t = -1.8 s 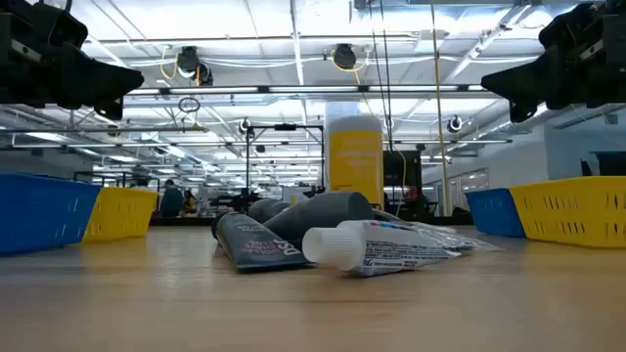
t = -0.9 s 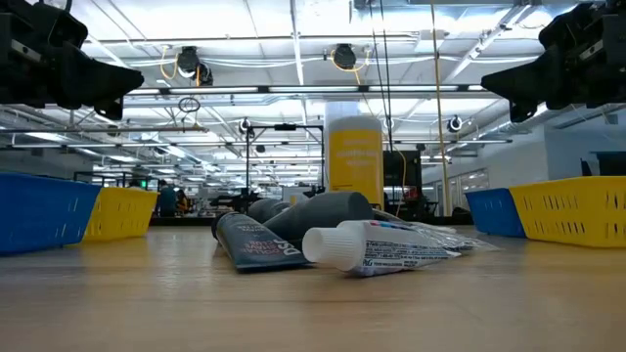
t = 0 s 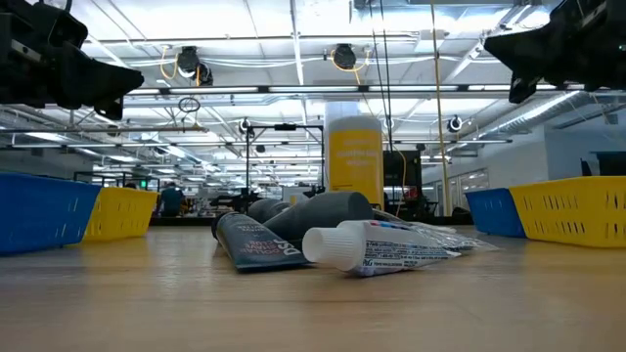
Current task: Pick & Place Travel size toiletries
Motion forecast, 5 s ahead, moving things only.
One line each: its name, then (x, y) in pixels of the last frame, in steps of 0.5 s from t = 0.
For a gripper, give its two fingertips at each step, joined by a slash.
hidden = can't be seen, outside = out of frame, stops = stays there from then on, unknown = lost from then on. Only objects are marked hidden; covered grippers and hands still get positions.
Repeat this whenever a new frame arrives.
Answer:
white toothpaste tube: (379, 247) (379, 247) (379, 247) (379, 247) (379, 247) (379, 247) (409, 199) (503, 93) (599, 177) hidden hidden
robot's left gripper: (144, 78)/(141, 76) (144, 78)/(141, 76) (144, 75)/(142, 73) (141, 38)/(139, 35) (127, 60)/(124, 57) (138, 87)/(135, 85) (141, 104)/(138, 102) (144, 110)/(141, 107) (145, 104)/(143, 101) (145, 104)/(143, 102) (146, 61)/(143, 58)
robot's right gripper: (489, 52)/(489, 52) (499, 56)/(499, 57) (457, 95)/(443, 100) (428, 125)/(375, 140) (400, 203)/(344, 198) (410, 250)/(363, 238) (408, 256)/(394, 253) (515, 101)/(508, 104) (619, 166)/(612, 165) (624, 205)/(609, 200) (542, 127)/(529, 135)

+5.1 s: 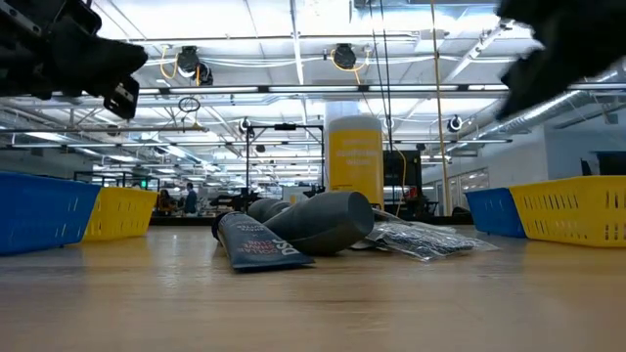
dark blue tube: (256, 242) (256, 242) (256, 242) (256, 242) (254, 241) (213, 210) (162, 173) (111, 135) (74, 183) hidden hidden
robot's left gripper: (148, 54)/(145, 51) (200, 75)/(198, 73) (254, 77)/(248, 75) (291, 194)/(248, 209) (258, 238)/(215, 255) (245, 241)/(230, 246) (194, 178)/(182, 178) (117, 144)/(111, 146) (65, 182)/(58, 186) (61, 208)/(53, 211) (77, 198)/(56, 208)
robot's right gripper: (501, 89)/(488, 101) (446, 74)/(432, 84) (437, 144)/(424, 147) (437, 151)/(424, 153) (438, 156)/(425, 158) stops

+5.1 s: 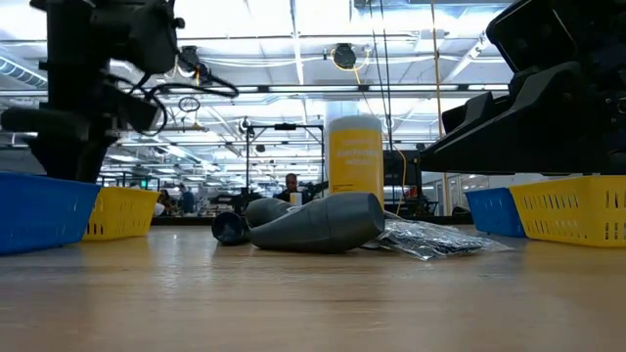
gray bottle: (321, 224) (321, 224) (321, 224) (321, 224) (321, 224) (315, 225) (383, 185) (495, 144) (534, 176) (518, 192) hidden
blue plastic basket: (523, 212) (523, 212) (523, 212) (523, 212) (523, 212) (523, 212) (523, 212) (523, 212) (520, 212) (514, 212) (504, 212)
robot's left gripper: (79, 187)/(59, 196) (212, 114)/(205, 108) (287, 113)/(282, 98) (278, 177)/(271, 175) (245, 205)/(253, 217) (248, 212)/(258, 221) (248, 213)/(258, 221) (248, 213)/(259, 220) stops
robot's right gripper: (438, 160)/(426, 161) (438, 160)/(426, 162) (427, 129)/(413, 135) (361, 89)/(348, 105) (323, 181)/(326, 183) (319, 227)/(324, 221) (393, 163)/(384, 166) (516, 124)/(511, 119) (534, 177)/(521, 170) (517, 189)/(504, 180) (517, 188)/(507, 175)

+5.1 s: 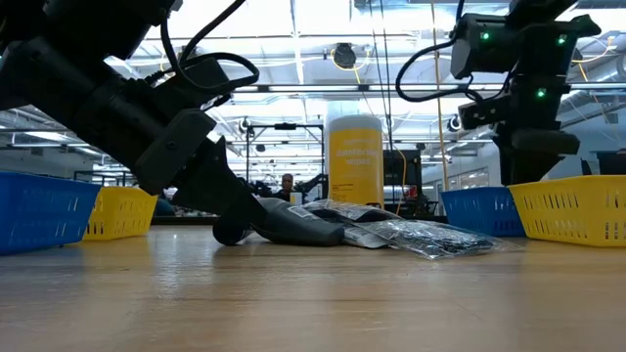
round black compact in plastic wrap: (350, 214) (350, 214) (350, 214) (350, 214) (350, 214) (350, 214) (349, 214) (344, 214) (336, 200) (327, 177) (322, 164)
blue plastic basket: (502, 212) (503, 212) (526, 212) stops
robot's left gripper: (252, 213)/(264, 218) (252, 213)/(264, 219) (252, 214)/(264, 219) (254, 214)/(267, 219) (262, 210)/(273, 212) (263, 206)/(272, 210) (263, 206)/(272, 209) (263, 206)/(272, 209) (264, 205)/(273, 209) (291, 84)/(293, 90) (315, 119)/(319, 128)
robot's right gripper: (515, 187)/(508, 175) (554, 185)/(555, 183) (584, 175)/(584, 175) (517, 165)/(517, 165) (393, 80)/(393, 80) (382, 164)/(377, 158) (386, 209)/(376, 193) (385, 214)/(373, 199) (372, 200)/(372, 199) (362, 148)/(362, 148) (363, 132)/(363, 132)

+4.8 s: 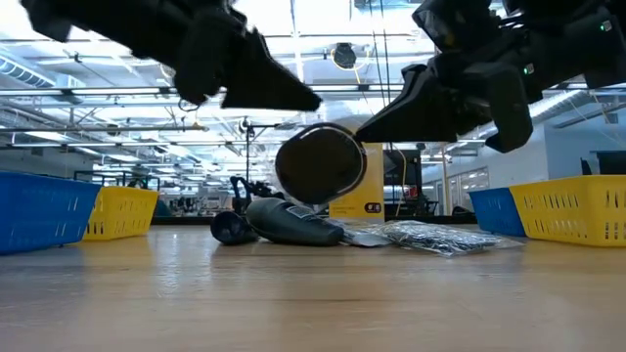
round black compact in plastic wrap: (321, 163) (323, 164) (314, 165) (179, 56) (67, 127) (0, 170) hidden hidden hidden hidden hidden
robot's left gripper: (314, 97)/(320, 105) (317, 146)/(318, 157) (313, 139)/(313, 141) (178, 32)/(176, 31) outside outside outside (136, 84)/(136, 83) (247, 82)/(247, 81) (258, 195)/(259, 195) (261, 192)/(262, 192)
robot's right gripper: (362, 132)/(362, 132) (363, 132)/(363, 132) (365, 130)/(365, 130) (380, 80)/(374, 81) (384, 87)/(377, 87) (383, 86)/(377, 86) (383, 86)/(377, 87) (380, 89)/(375, 91) (370, 118)/(365, 122) (335, 183)/(342, 182) (341, 231)/(352, 220)

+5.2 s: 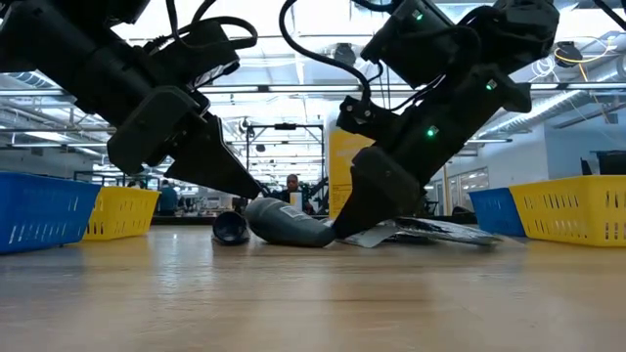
white toothpaste tube: (356, 232) (417, 188) (477, 144) (577, 136) (602, 180) hidden hidden hidden hidden hidden hidden
robot's left gripper: (261, 192)/(261, 193) (261, 192)/(261, 193) (261, 192)/(261, 193) (261, 192)/(261, 193) (261, 192)/(261, 193) (264, 191)/(264, 192) (265, 190)/(265, 191) (265, 189)/(266, 190) (266, 189)/(267, 190) (252, 106)/(251, 106) (209, 91)/(200, 90)
robot's right gripper: (348, 239)/(357, 229) (345, 224)/(348, 221) (357, 113)/(357, 116) (569, 131)/(558, 132) (605, 192)/(591, 190) outside/(600, 194) (556, 120)/(537, 140) (433, 101)/(414, 115) (376, 177)/(368, 177) (375, 197)/(368, 195) (375, 198)/(368, 196)

